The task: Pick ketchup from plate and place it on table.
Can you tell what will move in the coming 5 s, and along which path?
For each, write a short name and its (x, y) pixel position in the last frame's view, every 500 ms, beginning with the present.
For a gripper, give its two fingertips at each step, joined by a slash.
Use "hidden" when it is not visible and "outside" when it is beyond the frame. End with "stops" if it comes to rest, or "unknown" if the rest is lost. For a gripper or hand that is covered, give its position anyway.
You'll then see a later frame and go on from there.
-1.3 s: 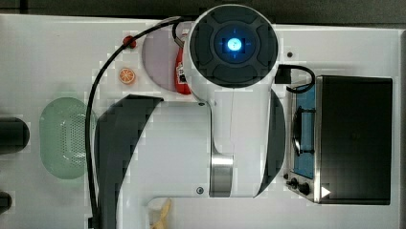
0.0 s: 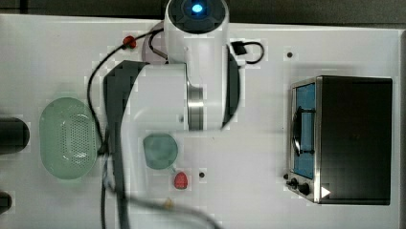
red ketchup bottle: hidden hidden (185, 63) (183, 61) (181, 58) hidden hidden hidden hidden (216, 116) (213, 120)
gripper: (211, 101)/(178, 86) (208, 98)/(180, 91) (206, 75)/(179, 73) (198, 76)/(175, 75) (195, 72)/(177, 71) (201, 71)/(182, 70) (218, 71)/(193, 66) (248, 117)/(224, 108) (236, 141)/(216, 132) (228, 143)/(207, 135) (231, 139)/(204, 129)

